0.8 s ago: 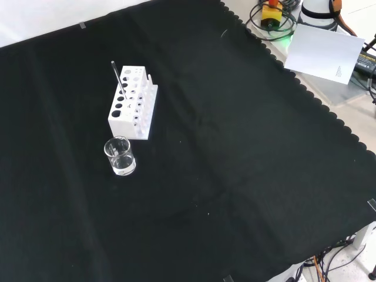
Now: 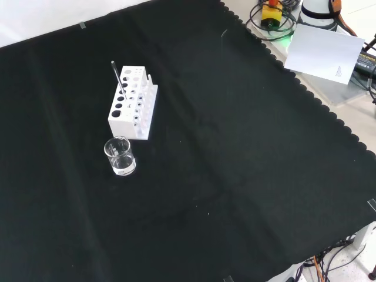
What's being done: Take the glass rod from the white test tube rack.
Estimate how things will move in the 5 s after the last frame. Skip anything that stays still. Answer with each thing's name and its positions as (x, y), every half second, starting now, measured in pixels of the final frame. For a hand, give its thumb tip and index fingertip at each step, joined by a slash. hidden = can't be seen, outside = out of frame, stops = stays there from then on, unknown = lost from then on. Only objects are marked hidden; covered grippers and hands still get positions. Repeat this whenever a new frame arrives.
white robot hand: outside outside outside outside outside (133, 6)/(97, 0) (126, 16)/(91, 10) (118, 40)/(85, 38) (119, 49)/(88, 50) (122, 55)/(94, 56) (125, 61)/(98, 62)

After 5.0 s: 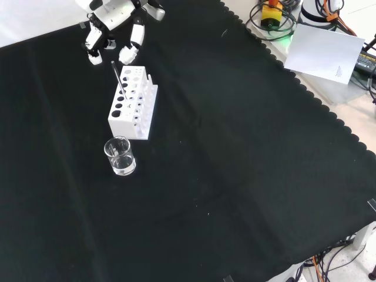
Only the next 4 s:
glass rod: (123, 90) (123, 90) (123, 90) (123, 90) (123, 90) (124, 90) (125, 88) (126, 76) (129, 65)
white robot hand: (125, 61)/(98, 62) (126, 67)/(100, 69) (126, 68)/(103, 69) (126, 69)/(107, 71) (125, 70)/(111, 72) (123, 71)/(114, 73) (126, 68)/(117, 69) (129, 52)/(120, 52) (135, 36)/(125, 34)

